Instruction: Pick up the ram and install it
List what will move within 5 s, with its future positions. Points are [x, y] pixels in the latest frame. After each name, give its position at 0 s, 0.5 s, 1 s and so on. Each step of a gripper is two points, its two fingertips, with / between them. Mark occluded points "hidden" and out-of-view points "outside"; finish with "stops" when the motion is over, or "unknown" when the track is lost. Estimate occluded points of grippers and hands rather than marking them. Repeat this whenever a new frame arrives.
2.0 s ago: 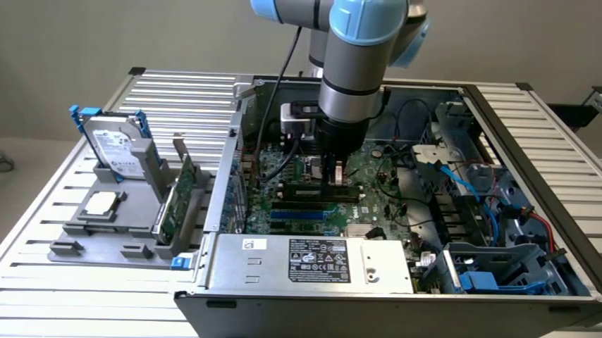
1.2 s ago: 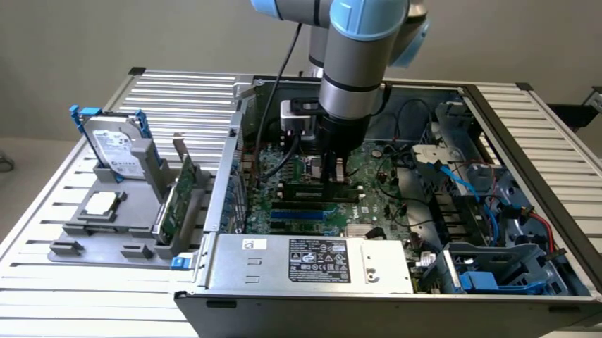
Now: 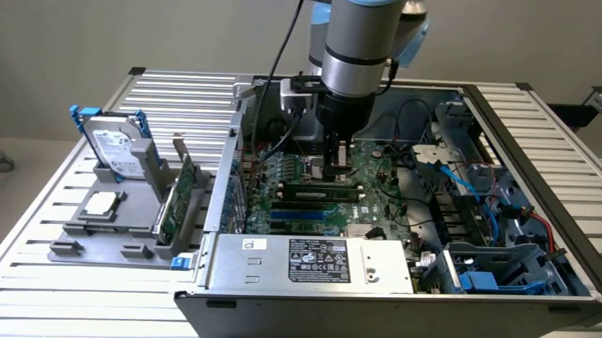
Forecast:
gripper: [327, 174]/[328, 180] [327, 177]/[327, 177] [327, 177]/[327, 177] [327, 177]/[327, 177] [324, 177]/[324, 177] [312, 179]/[312, 179] [309, 181]/[309, 182] stops

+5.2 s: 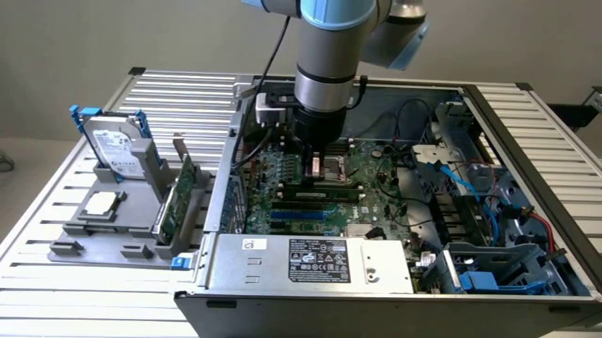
gripper: [306, 185]/[306, 185] [306, 186]/[306, 186] [306, 186]/[306, 186] [309, 184]/[309, 184] [318, 182]/[318, 182] [327, 182]/[327, 182] [332, 182]/[332, 182] [334, 183]/[334, 183] [337, 184]/[337, 185] stops

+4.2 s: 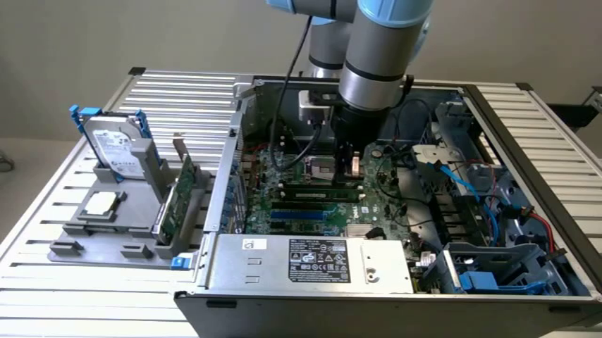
gripper: [337, 185]/[337, 185] [337, 186]/[338, 187] [337, 187]/[337, 187] [337, 188]/[337, 188] [337, 189]/[337, 189] [336, 185]/[336, 185] [331, 182]/[331, 183] [326, 181]/[326, 181] stops

